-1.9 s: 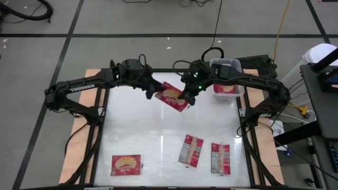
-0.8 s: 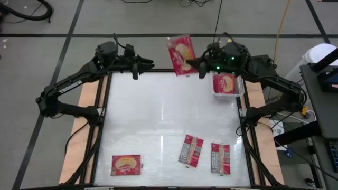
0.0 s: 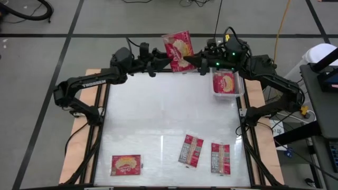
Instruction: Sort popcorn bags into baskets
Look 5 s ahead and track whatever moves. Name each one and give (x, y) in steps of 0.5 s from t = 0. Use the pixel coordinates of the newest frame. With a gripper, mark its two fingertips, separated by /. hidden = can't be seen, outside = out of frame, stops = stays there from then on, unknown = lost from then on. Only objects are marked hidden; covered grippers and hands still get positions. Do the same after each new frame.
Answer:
red popcorn bag: (179, 52) (178, 54) (181, 62) (184, 72) (185, 74) (188, 73) (199, 73) (217, 73) (231, 74) (229, 79) (230, 81)
robot's left gripper: (173, 54)/(173, 59) (176, 58)/(175, 58) (179, 72)/(179, 72) (181, 79)/(181, 80) (181, 79)/(181, 79) (181, 77)/(181, 78) (180, 81)/(181, 84) (177, 86)/(178, 89) (176, 87)/(178, 90) (177, 93)/(179, 95) (177, 93)/(178, 96)
robot's right gripper: (185, 57)/(185, 57) (183, 58)/(183, 58) (195, 72)/(196, 71) (196, 77)/(197, 76) (194, 76)/(195, 74) (191, 75)/(192, 75) (207, 71)/(207, 71) (224, 72)/(225, 72) (234, 76)/(234, 76) (234, 80)/(234, 80) (236, 79)/(240, 79)

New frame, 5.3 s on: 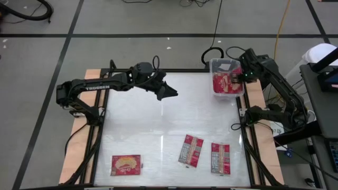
red popcorn bag: (126, 165) (126, 165) (126, 165) (126, 165) (126, 165) (126, 165) (126, 165) (130, 150) (139, 131) (151, 117) (163, 108)
robot's left gripper: (177, 92)/(178, 95) (176, 89)/(177, 91) (173, 92)/(175, 94) (139, 116)/(142, 119) (117, 150)/(121, 154) (107, 169)/(115, 174) (110, 170)/(117, 176) (114, 161)/(116, 165) (127, 137)/(127, 137) (138, 119)/(138, 119) (148, 106)/(148, 106)
robot's right gripper: (239, 80)/(244, 80) (242, 81)/(248, 81) (237, 80)/(241, 80) (224, 72)/(226, 72) (219, 79)/(221, 78) (220, 81)/(221, 80) (219, 73)/(219, 72) (213, 74)/(214, 73) (199, 83)/(200, 82) (188, 95)/(189, 94) (178, 102)/(180, 101)

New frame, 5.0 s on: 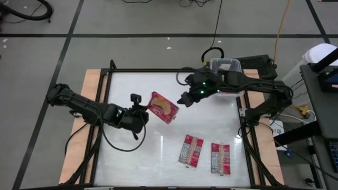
red popcorn bag: (163, 108) (170, 109) (172, 108) (171, 108) (174, 104) (189, 90) (217, 72) (229, 69) (229, 72) (229, 76) (228, 79)
robot's left gripper: (148, 106)/(148, 106) (155, 105)/(155, 105) (157, 103)/(157, 103) (157, 102)/(157, 102) (157, 98)/(158, 102) (153, 92)/(157, 97) (151, 86)/(154, 90) (148, 81)/(152, 84) stops
robot's right gripper: (178, 102)/(180, 101) (175, 102)/(179, 99) (174, 105)/(178, 102) (171, 107)/(172, 106) (173, 106)/(174, 106) (190, 90)/(190, 90) (217, 71)/(217, 71) (230, 68)/(231, 68) (229, 72)/(229, 72) (230, 76)/(230, 76) (230, 79)/(231, 79)

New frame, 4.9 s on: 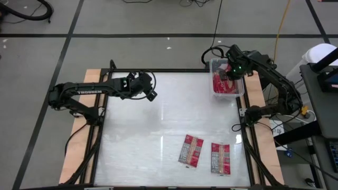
robot's left gripper: (148, 80)/(152, 84) (149, 81)/(153, 85) (150, 83)/(153, 86) (151, 83)/(155, 86) (153, 87)/(156, 91) (152, 88)/(155, 91) (152, 88)/(155, 91) (152, 88)/(155, 91) (155, 94)/(158, 98) (170, 129)/(170, 134) (172, 154)/(171, 162)
robot's right gripper: (230, 79)/(231, 79) (229, 81)/(233, 80) (231, 80)/(235, 79) (222, 81)/(226, 80) (223, 81)/(224, 81) (224, 80)/(225, 79) (225, 79)/(225, 79) (233, 79)/(233, 79) (223, 90)/(223, 90) (216, 108)/(216, 108) (219, 115)/(219, 115)

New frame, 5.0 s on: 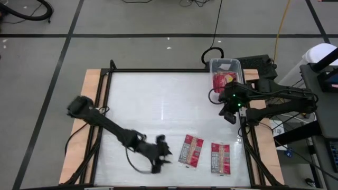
red popcorn bag: (191, 151) (191, 151) (191, 151) (191, 150) (192, 148) (193, 145) (192, 142) (188, 132) (183, 123) (182, 114) (181, 105)
robot's left gripper: (172, 154)/(171, 162) (182, 159)/(181, 167) (180, 157)/(178, 168) (185, 159)/(182, 170) (184, 154)/(183, 159) (183, 151)/(183, 151) (184, 148)/(184, 148) (183, 134)/(183, 134) (182, 118)/(182, 118) (181, 111)/(181, 111) (181, 100)/(181, 100)
robot's right gripper: (219, 115)/(219, 115) (215, 122)/(215, 122) (201, 125)/(201, 125) (200, 128)/(200, 128) (200, 128)/(200, 128) (200, 128)/(200, 128) (202, 123)/(202, 123) (202, 115)/(202, 115) (195, 115)/(195, 115) (194, 110)/(195, 108) (203, 91)/(203, 89)

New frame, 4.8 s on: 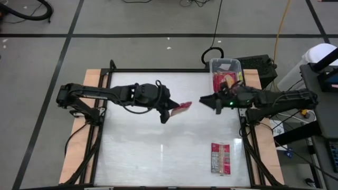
red popcorn bag: (181, 109) (183, 99) (177, 108) (178, 111) (179, 109) (180, 107) (185, 96) (186, 64) (191, 46) (188, 48) (184, 51)
robot's left gripper: (179, 105)/(179, 105) (180, 93)/(180, 93) (175, 100)/(175, 100) (176, 104)/(176, 104) (177, 103)/(177, 103) (175, 98)/(176, 100) (159, 90)/(163, 95) (165, 86)/(167, 90) (170, 64)/(171, 67) (171, 54)/(171, 61) (167, 49)/(167, 49)
robot's right gripper: (199, 101)/(200, 99) (196, 91)/(197, 87) (188, 101)/(188, 96) (181, 104)/(180, 97) (183, 109)/(183, 105) (184, 107)/(184, 107) (193, 98)/(193, 97) (192, 71)/(192, 71) (193, 53)/(193, 52) (187, 58)/(187, 58) (187, 58)/(187, 58)

